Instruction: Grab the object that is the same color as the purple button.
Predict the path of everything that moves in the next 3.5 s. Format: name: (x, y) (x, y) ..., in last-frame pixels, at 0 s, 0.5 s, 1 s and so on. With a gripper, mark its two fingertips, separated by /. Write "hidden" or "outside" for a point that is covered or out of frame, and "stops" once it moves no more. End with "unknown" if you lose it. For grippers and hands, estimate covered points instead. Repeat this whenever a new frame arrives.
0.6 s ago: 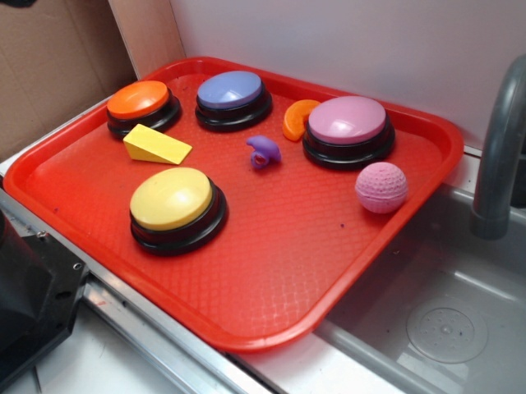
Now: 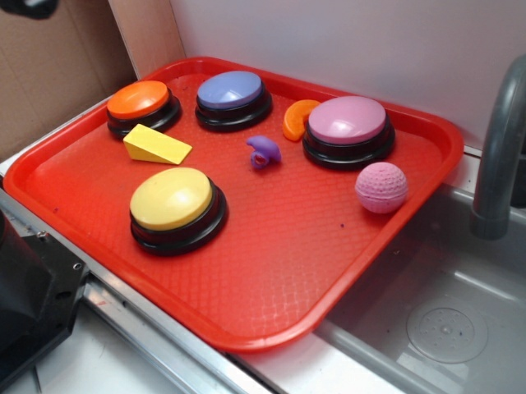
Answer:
small purple toy: (264, 152) (264, 152) (264, 152) (264, 152) (263, 152) (262, 151) (230, 114) (197, 77)
robot's right gripper: (5, 5)/(48, 18) (150, 46)/(199, 62) (229, 94)/(279, 111) (247, 119)/(293, 139) (249, 138)/(292, 158) (259, 159)/(292, 176) (234, 141)/(266, 155) (178, 77)/(216, 86)

